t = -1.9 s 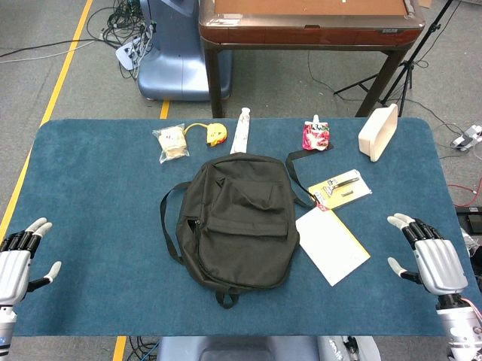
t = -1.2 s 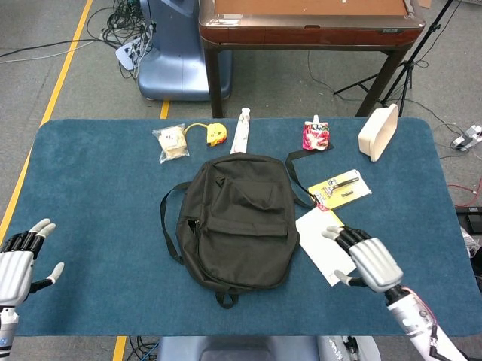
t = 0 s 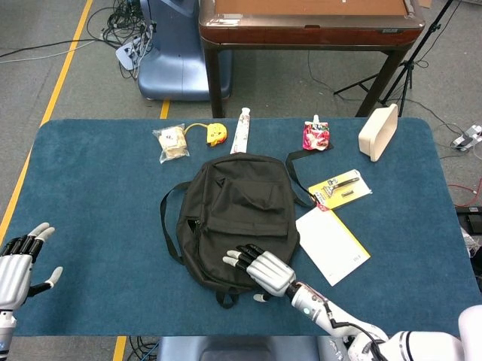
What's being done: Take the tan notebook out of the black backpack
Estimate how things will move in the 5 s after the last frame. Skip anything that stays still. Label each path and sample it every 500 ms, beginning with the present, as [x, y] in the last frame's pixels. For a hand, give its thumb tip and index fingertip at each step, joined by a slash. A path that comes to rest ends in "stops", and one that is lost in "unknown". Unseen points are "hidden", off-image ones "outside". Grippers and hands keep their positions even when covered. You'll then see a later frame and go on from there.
left robot hand: [62, 268]/[54, 229] [59, 269]/[51, 230] [59, 270]/[52, 231] [61, 267]/[54, 228] [77, 255]/[76, 222] [129, 260]/[134, 242] [176, 270]/[184, 256] [197, 269]/[218, 253] [207, 265]/[233, 251] [217, 265]/[244, 252] [222, 264]/[253, 246]
right robot hand: [255, 296]/[224, 259] [251, 285]/[222, 241] [255, 265]/[229, 220] [250, 254]/[238, 234] [247, 228]/[242, 212] [244, 209]/[241, 192] [241, 202]/[237, 186] stops

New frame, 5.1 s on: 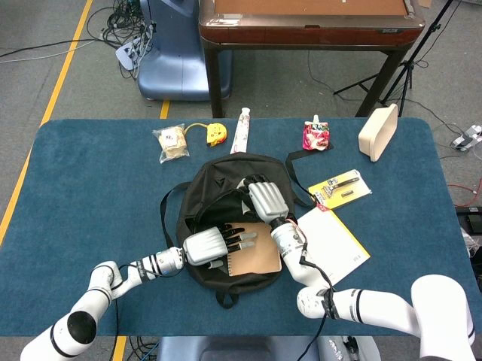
tan spiral notebook: [252, 246] [253, 246] [255, 247] [258, 246] [260, 242] [260, 241] [251, 245] [242, 254] [207, 250] [183, 234] [183, 204]
left robot hand: [223, 263]/[255, 244] [226, 265]/[256, 246] [230, 268]/[261, 247] [236, 269]/[263, 249] [240, 260]/[261, 246] [240, 254]/[251, 244] [230, 250]/[236, 241] [221, 247]/[230, 238] [191, 231]/[205, 228] [167, 210]/[184, 208] [172, 182]/[182, 174]
right robot hand: [242, 202]/[237, 187] [243, 202]/[238, 187] [243, 202]/[239, 187] [245, 202]/[240, 187] [246, 202]/[240, 187] [246, 200]/[241, 186] [246, 199]/[242, 185] [247, 199]/[242, 185] [249, 225]/[236, 189] [257, 245]/[236, 199] [285, 242]/[267, 191]

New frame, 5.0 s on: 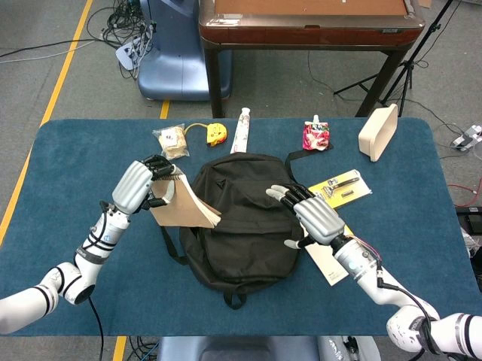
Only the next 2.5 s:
tan spiral notebook: [183, 204] [186, 192] [189, 219] [194, 235] stops
left robot hand: [172, 182]/[182, 174] [180, 173]/[188, 165] [196, 203]/[204, 172] [189, 209]/[196, 167] [134, 204]/[132, 163] [74, 221]/[64, 185]
right robot hand: [285, 242]/[267, 191] [300, 231]/[287, 177] [305, 227]/[294, 172] [310, 226]/[301, 171] [335, 228]/[327, 176] [363, 235]/[357, 194]

